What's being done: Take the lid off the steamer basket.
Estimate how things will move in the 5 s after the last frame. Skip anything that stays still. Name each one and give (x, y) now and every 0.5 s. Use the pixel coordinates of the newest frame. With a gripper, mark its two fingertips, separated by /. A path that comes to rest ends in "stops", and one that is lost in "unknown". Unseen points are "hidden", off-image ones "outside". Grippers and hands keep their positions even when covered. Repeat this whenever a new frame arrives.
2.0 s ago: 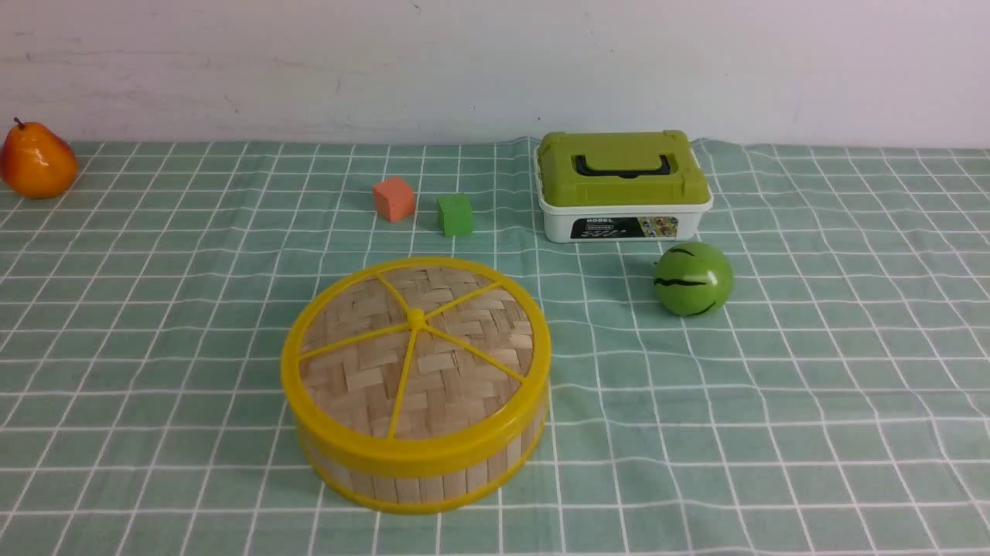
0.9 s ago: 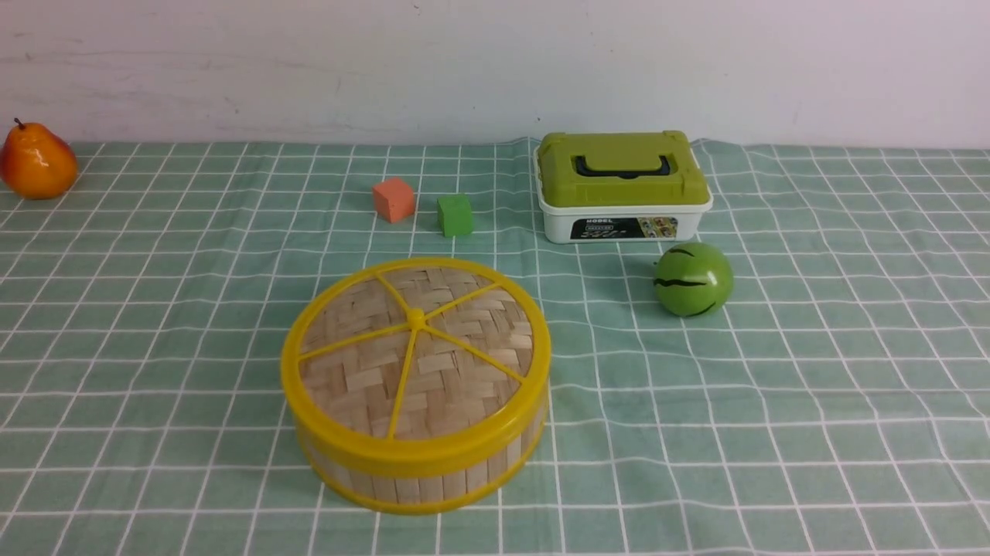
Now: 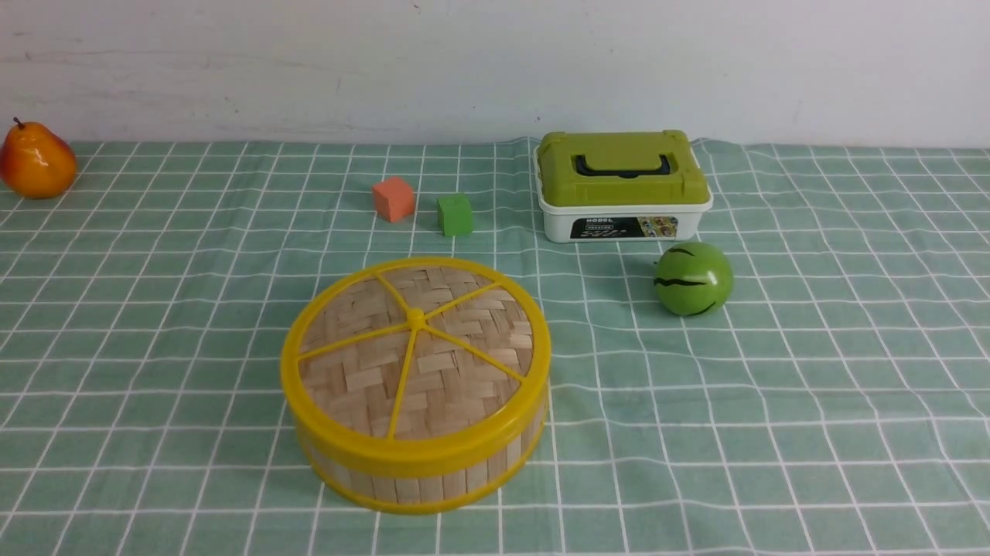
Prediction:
yellow-rimmed woven steamer lid: (416, 363) (416, 363) (416, 363) (416, 363) (416, 363) (416, 363) (416, 363) (416, 360) (455, 295) (654, 147) (810, 408)
robot's right gripper: outside outside outside (852, 258)/(854, 257) (497, 254)/(509, 246) (400, 316)/(449, 294) (357, 308)/(400, 290) (389, 322)/(408, 314) (385, 258)/(396, 254) (688, 75)/(702, 71) (795, 371)/(807, 370)

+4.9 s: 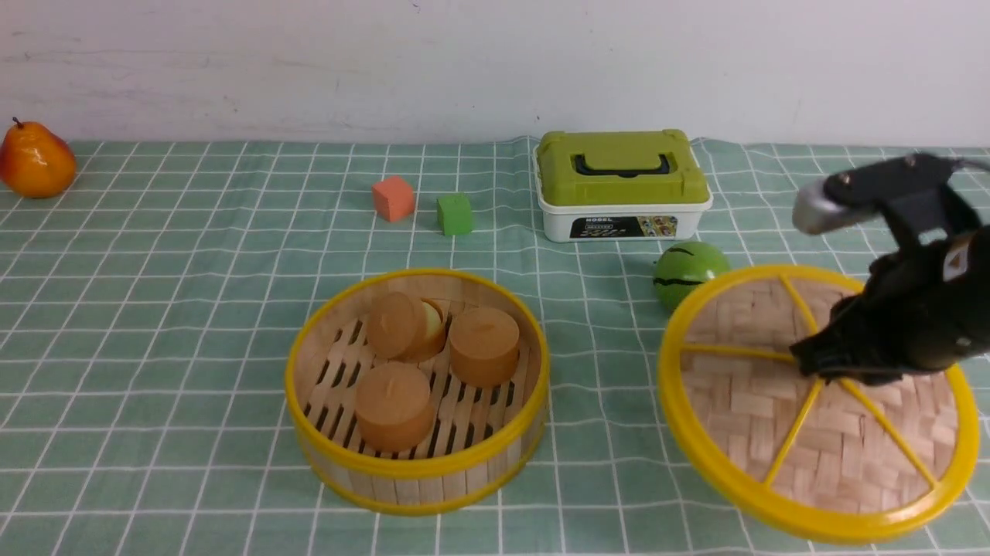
yellow-rimmed woven steamer lid: (818, 402) (775, 432) stops
robot's right gripper: (802, 342)/(815, 340) (759, 395)/(770, 395) (784, 292)/(840, 293) outside outside outside outside outside stops

